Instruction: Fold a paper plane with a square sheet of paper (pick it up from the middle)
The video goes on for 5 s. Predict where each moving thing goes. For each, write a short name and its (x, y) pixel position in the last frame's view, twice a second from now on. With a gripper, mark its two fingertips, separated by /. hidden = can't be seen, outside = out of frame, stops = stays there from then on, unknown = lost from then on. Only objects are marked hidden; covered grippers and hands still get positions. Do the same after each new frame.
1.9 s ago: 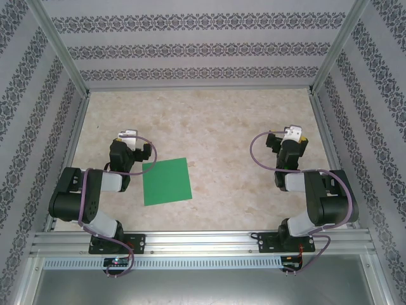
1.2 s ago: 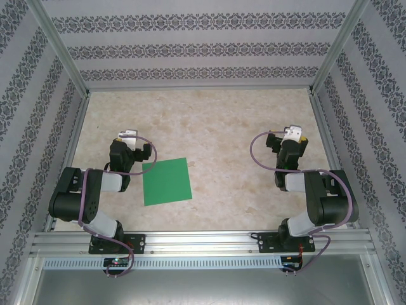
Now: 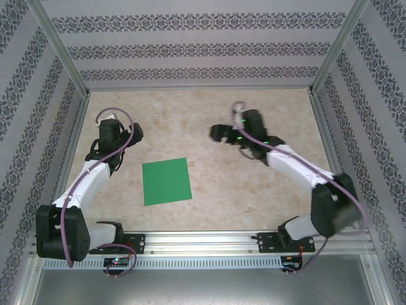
green square paper sheet: (166, 181) (166, 181) (166, 181) (180, 178) (193, 175) (207, 172) (211, 178) (212, 179) (210, 178) (209, 176) (207, 175)
robot's left gripper: (116, 139)/(135, 129) (113, 152)/(132, 139) (123, 153)/(141, 141) (151, 159)/(169, 150) (172, 157)/(190, 151) (158, 152)/(178, 145) (154, 152)/(173, 147) (162, 155)/(180, 149) (163, 152)/(182, 147) (163, 150)/(182, 145) (156, 152)/(176, 147)
robot's right gripper: (212, 131)/(228, 133) (155, 174)/(170, 171) (151, 177)/(167, 174) (184, 165)/(199, 165) (213, 160)/(228, 163) (196, 146)/(209, 149) (212, 161)/(225, 165) (213, 154)/(229, 158) (214, 165)/(229, 169) (203, 158)/(217, 159) (200, 156)/(217, 155)

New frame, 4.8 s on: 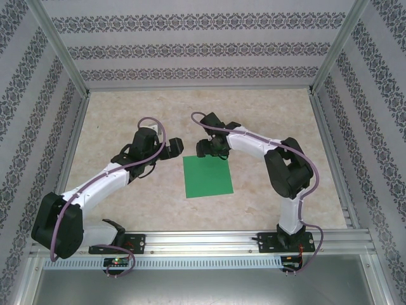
robot's left gripper: (160, 149)/(180, 144) (160, 158)/(179, 153) (158, 167)/(177, 160) (153, 169)/(171, 159) (152, 168)/(170, 159) (151, 165)/(169, 155) (150, 161)/(169, 151) (155, 162)/(174, 153) (165, 157)/(183, 150) (180, 159)/(197, 156) (182, 157)/(198, 154)
robot's right gripper: (201, 154)/(216, 153) (196, 167)/(213, 165) (197, 171)/(214, 170) (197, 174)/(214, 173) (198, 174)/(214, 173) (201, 171)/(210, 171) (200, 147)/(207, 151) (208, 164)/(216, 170) (214, 168)/(228, 175) (218, 171)/(232, 177) (216, 171)/(231, 176)

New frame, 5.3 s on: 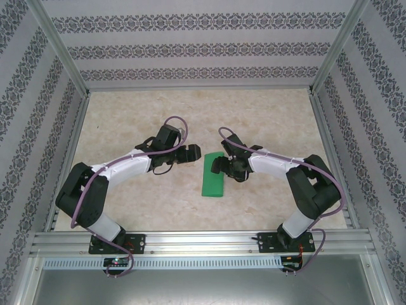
robot's left gripper: (182, 158)/(198, 154) (182, 156)/(199, 153) (185, 156)/(197, 154) (193, 163)/(196, 162) (196, 164)/(199, 163) (196, 164)/(199, 163) (197, 164)/(200, 164) (197, 164)/(200, 163) (197, 164)/(201, 163) (199, 165)/(202, 164) (206, 168)/(206, 168)

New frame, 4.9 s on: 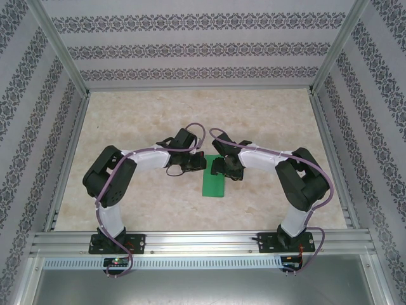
robot's right gripper: (216, 174)/(233, 178) (216, 174)/(233, 178) (216, 173)/(232, 177) (217, 163)/(228, 167) (214, 171)/(215, 171) (216, 176)/(218, 176) (215, 175)/(218, 176) (217, 182)/(219, 183) (216, 177)/(218, 178) (217, 187)/(219, 188) (215, 185)/(217, 187)

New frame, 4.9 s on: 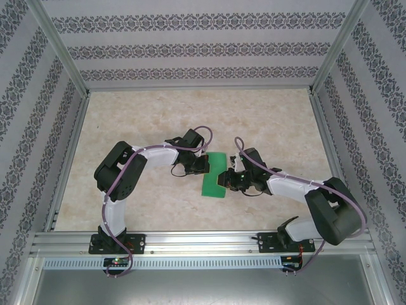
robot's right gripper: (216, 183)/(218, 184) (218, 192)/(220, 193) (219, 195)/(221, 197) (218, 177)/(221, 179) (218, 180)/(221, 182) (217, 172)/(220, 174) (215, 164)/(218, 166) (216, 165)/(219, 167) (216, 156)/(219, 157) stops

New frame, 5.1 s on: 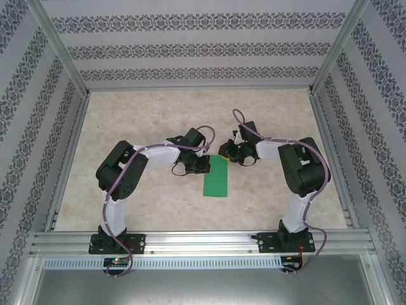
robot's left gripper: (207, 173)/(208, 173) (207, 173)/(207, 173) (207, 173)/(208, 173) (207, 173)/(207, 173) (207, 173)/(208, 173) (207, 173)/(207, 173) (207, 172)/(207, 172) (202, 166)/(208, 165) (197, 168)/(205, 167) (197, 169)/(205, 168) (198, 172)/(205, 170)
robot's right gripper: (218, 154)/(221, 156) (219, 148)/(222, 150) (221, 152)/(223, 154) (220, 163)/(222, 164) (217, 190)/(220, 191) (218, 189)/(221, 190) (221, 193)/(226, 195) (230, 173)/(240, 179) (220, 172)/(226, 175) stops

